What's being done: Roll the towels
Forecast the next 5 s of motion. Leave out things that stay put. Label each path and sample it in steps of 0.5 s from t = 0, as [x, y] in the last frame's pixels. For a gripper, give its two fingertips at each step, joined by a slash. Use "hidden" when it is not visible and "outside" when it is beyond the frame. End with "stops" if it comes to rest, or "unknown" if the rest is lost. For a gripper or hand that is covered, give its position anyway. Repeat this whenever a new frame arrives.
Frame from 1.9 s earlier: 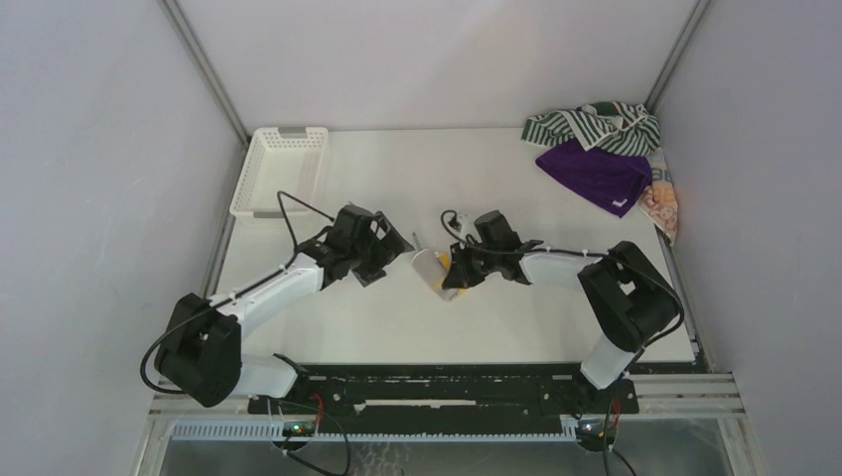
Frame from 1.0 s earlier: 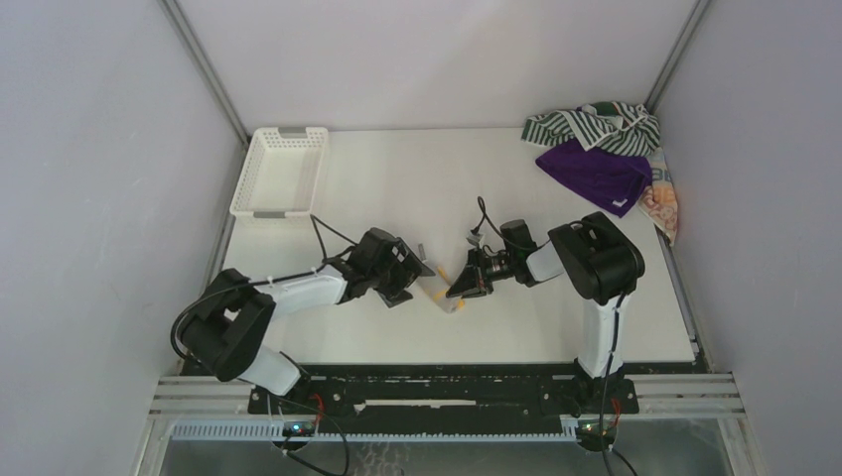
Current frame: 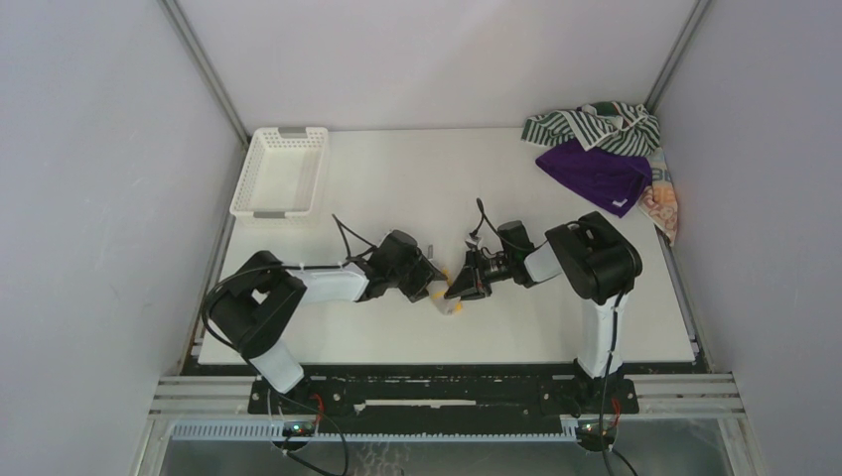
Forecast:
grey and yellow rolled towel: [441, 291] [440, 292] [439, 292] [436, 293] [425, 295] [424, 295] [423, 296] [422, 297] [422, 297] [422, 297] [409, 292]
robot's left gripper: [434, 290]/[445, 278] [431, 289]/[440, 281] [432, 288]/[441, 281] [428, 288]/[439, 283] [417, 288]/[430, 285] [414, 288]/[429, 286] [412, 289]/[428, 288] [408, 293]/[431, 288] [416, 298]/[434, 289] [421, 298]/[431, 292] [405, 291]/[416, 287]
robot's right gripper: [444, 297]/[446, 299] [443, 293]/[448, 295] [447, 282]/[454, 285] [441, 279]/[442, 280] [443, 264]/[450, 268] [425, 268]/[436, 275] [424, 277]/[428, 280] [427, 280]/[427, 280] [426, 280]/[427, 281] [426, 279]/[427, 280] [442, 255]/[452, 259]

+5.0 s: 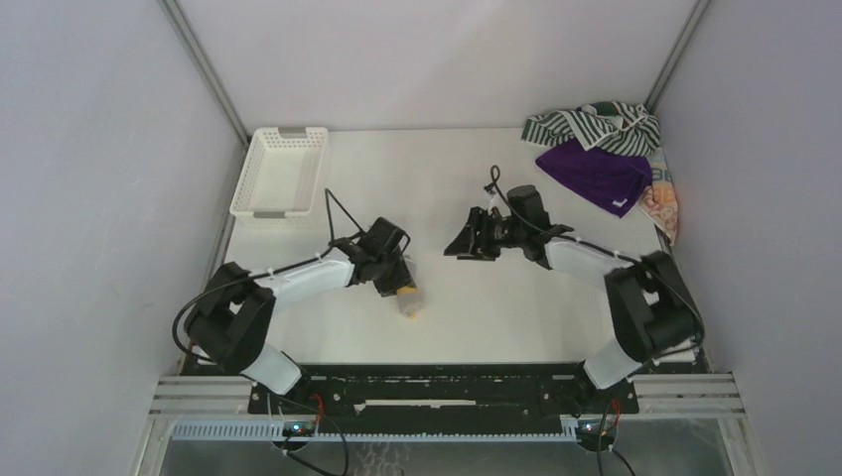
grey and yellow rolled towel: [408, 292] [350, 219] [289, 179] [282, 192] [276, 205] [268, 223] [263, 236] [261, 241] stops
white plastic basket: [280, 172] [280, 172] [280, 172] [281, 176] [281, 179] [279, 192] [276, 202] [273, 207] stops
robot's left gripper: [402, 289]/[413, 284] [350, 219]/[357, 210] [290, 185]/[294, 173] [281, 183]/[283, 173] [281, 209]/[283, 199] [266, 236]/[269, 226] [258, 248]/[266, 233] [255, 254]/[265, 236] [248, 252]/[260, 230] [241, 241]/[255, 214] [249, 225]/[279, 199]
robot's right gripper: [446, 252]/[457, 255] [495, 227]/[518, 226] [506, 231]/[534, 231] [509, 230]/[538, 230] [509, 230]/[538, 230] [510, 228]/[539, 228] [512, 227]/[541, 226] [512, 226]/[543, 224] [512, 226]/[543, 224] [513, 225]/[547, 223] [538, 204]/[574, 209]

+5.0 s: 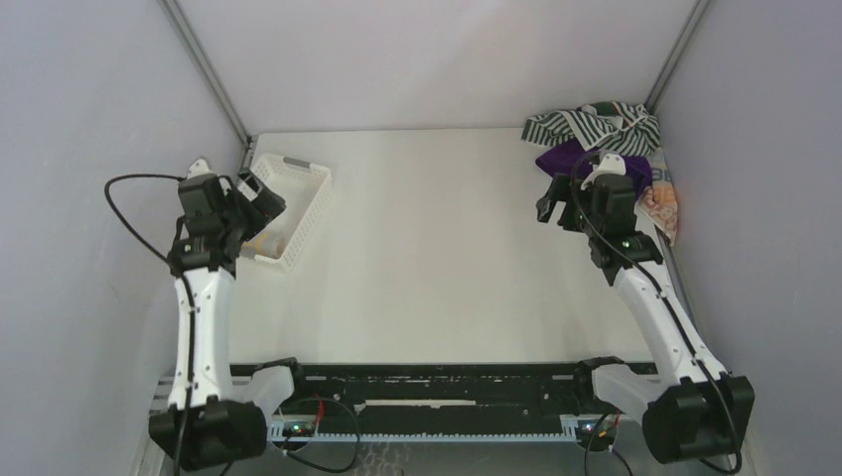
purple towel: [599, 175] [598, 175] [596, 174] [583, 180] [516, 231] [472, 235] [468, 224] [470, 234] stops
robot's left gripper: [250, 225]/[280, 200] [276, 222]/[312, 211] [274, 227]/[311, 216] [275, 228]/[313, 217] [305, 227]/[341, 224] [347, 251]/[380, 251] [331, 219]/[367, 216] [352, 257]/[384, 253] [376, 277]/[402, 280] [381, 266]/[407, 272] [381, 266]/[408, 271]
robot's right gripper: [540, 203]/[576, 209] [593, 193]/[612, 212] [603, 174]/[613, 192] [591, 187]/[591, 187] [482, 227]/[482, 227] [447, 242]/[448, 242] [486, 58]/[490, 56] [550, 238]/[570, 246] [548, 233]/[568, 240] [535, 228]/[555, 234] [518, 205]/[535, 206]

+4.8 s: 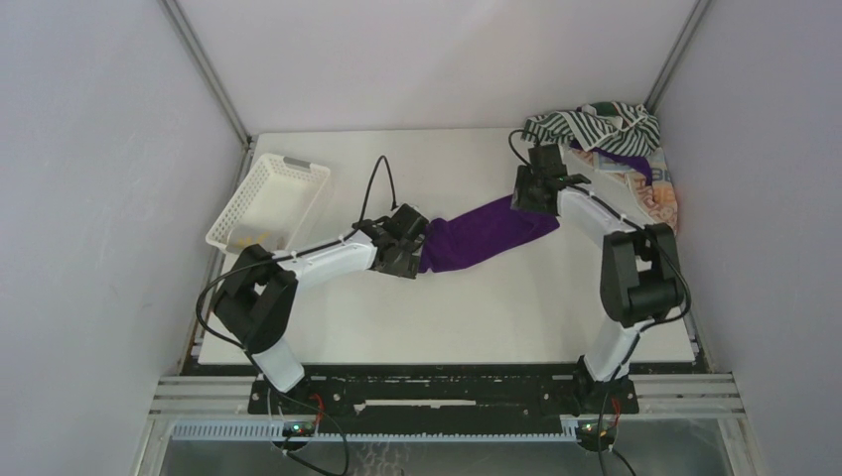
purple towel: [472, 234] [472, 234] [468, 220] [461, 198] [469, 167] [448, 197] [449, 230] [464, 241] [472, 244] [481, 259] [472, 255]
robot's left gripper: [381, 266]/[408, 271] [382, 266]/[408, 271] [381, 267]/[408, 273] [377, 263]/[406, 268] [379, 249]/[415, 250] [383, 256]/[418, 257] [367, 264]/[403, 266] [376, 286]/[410, 292] [392, 294]/[393, 294] [365, 275]/[365, 275] [360, 256]/[364, 256]
robot's right gripper: [519, 205]/[538, 208] [520, 208]/[533, 209] [529, 212]/[534, 213] [514, 193]/[515, 193] [502, 75]/[503, 75] [426, 118]/[426, 118] [495, 98]/[495, 97] [544, 206]/[545, 206] [553, 197]/[553, 197] [598, 193]/[598, 193] [568, 205]/[568, 205]

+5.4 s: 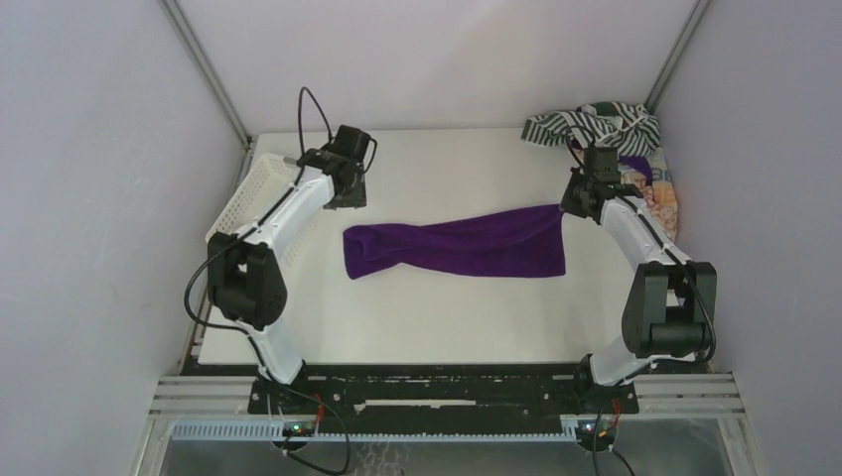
purple towel: [460, 246] [460, 246] [460, 246] [462, 245] [464, 200] [469, 229] [468, 266] [465, 252] [463, 244] [462, 250] [463, 254]
robot's left gripper: [336, 206]/[354, 205] [359, 254]/[373, 251] [361, 248]/[370, 245] [369, 247]/[369, 247] [333, 162]/[333, 162] [321, 202]/[321, 202] [347, 230]/[347, 230] [362, 206]/[362, 206] [359, 209]/[359, 209] [353, 228]/[353, 228] [346, 242]/[346, 242]
robot's right gripper: [566, 207]/[566, 207] [561, 208]/[562, 208] [560, 208]/[560, 208] [561, 207]/[561, 207] [604, 173]/[604, 174] [627, 181]/[628, 181] [601, 221]/[601, 221] [578, 216]/[579, 216] [577, 216]/[577, 217] [585, 242]/[585, 243] [581, 270]/[582, 270]

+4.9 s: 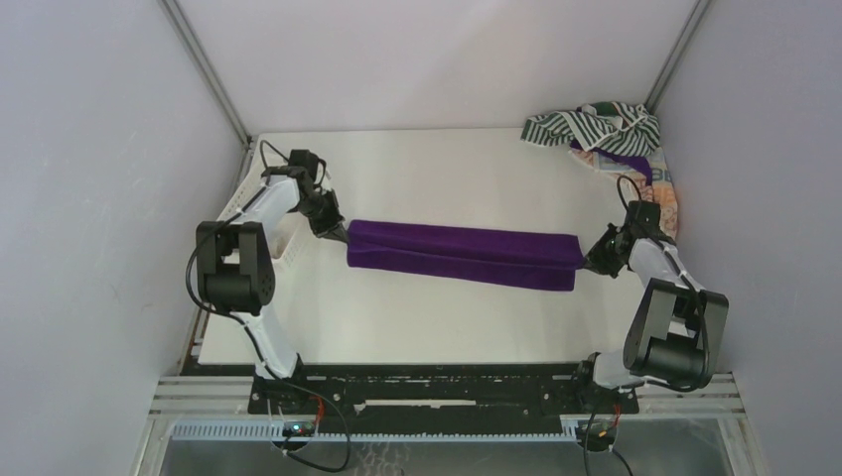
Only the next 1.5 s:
robot's left gripper: [347, 240]/[347, 240] [344, 245]/[344, 245] [343, 253]/[343, 253] [339, 262]/[340, 262]
robot's right gripper: [584, 264]/[584, 264] [581, 275]/[581, 276] [577, 285]/[577, 286] [576, 286]/[577, 286]

